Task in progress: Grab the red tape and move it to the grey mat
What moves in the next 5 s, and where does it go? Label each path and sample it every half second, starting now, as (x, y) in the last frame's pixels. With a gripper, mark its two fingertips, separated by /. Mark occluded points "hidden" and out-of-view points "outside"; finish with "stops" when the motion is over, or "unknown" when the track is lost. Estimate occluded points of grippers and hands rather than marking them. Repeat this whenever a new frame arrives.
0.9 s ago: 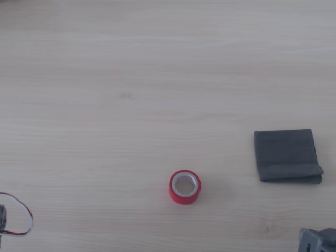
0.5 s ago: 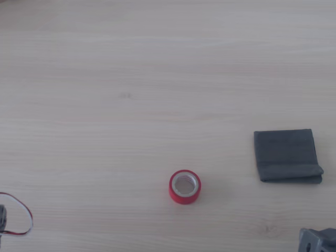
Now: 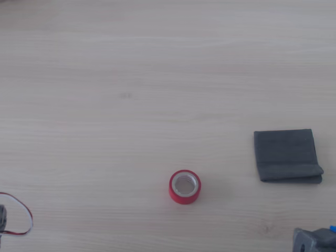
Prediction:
red tape roll: (185, 187) (185, 187) (185, 187) (185, 187) (185, 187) (185, 187) (185, 184) (184, 178) (200, 165) (241, 143) (282, 127)
grey robot gripper: (296, 230)/(300, 233) (297, 227)/(301, 230) (269, 174)/(278, 177) (222, 154)/(235, 163) (196, 166)/(214, 174) (183, 177)/(201, 184) (187, 181)/(199, 186) (188, 177)/(197, 181) (205, 165)/(213, 168) (246, 143)/(255, 146) (288, 128)/(298, 130)

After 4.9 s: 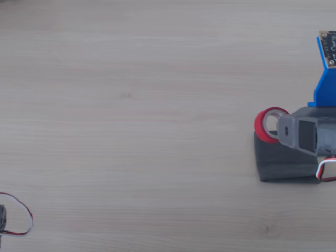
red tape roll: (273, 125) (318, 134) (299, 143) (284, 149) (280, 150) stops
grey robot gripper: (279, 126)/(289, 128) (323, 135)/(333, 138) (304, 143)/(314, 145) (289, 147)/(300, 150) (282, 141)/(297, 146) (292, 128)/(301, 137) (312, 155)/(317, 160) (314, 175)/(319, 179) (302, 221)/(306, 225) (302, 228)/(306, 231) (301, 232)/(306, 235)

